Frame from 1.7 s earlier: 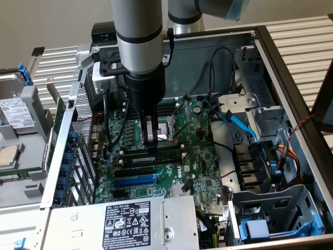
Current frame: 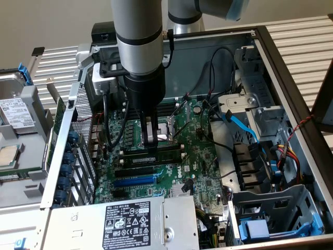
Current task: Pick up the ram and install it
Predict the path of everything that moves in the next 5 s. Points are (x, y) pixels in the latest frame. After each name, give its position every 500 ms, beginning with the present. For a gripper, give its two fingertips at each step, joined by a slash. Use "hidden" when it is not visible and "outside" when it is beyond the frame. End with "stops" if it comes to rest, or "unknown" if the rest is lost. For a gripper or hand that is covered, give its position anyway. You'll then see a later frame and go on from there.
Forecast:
black two-finger gripper: (152, 153)/(152, 151) (152, 153)/(152, 151) (152, 153)/(152, 151) (152, 154)/(152, 151) (152, 153)/(151, 151) (151, 151)/(151, 149) (151, 149)/(151, 147) (151, 147)/(151, 145) stops

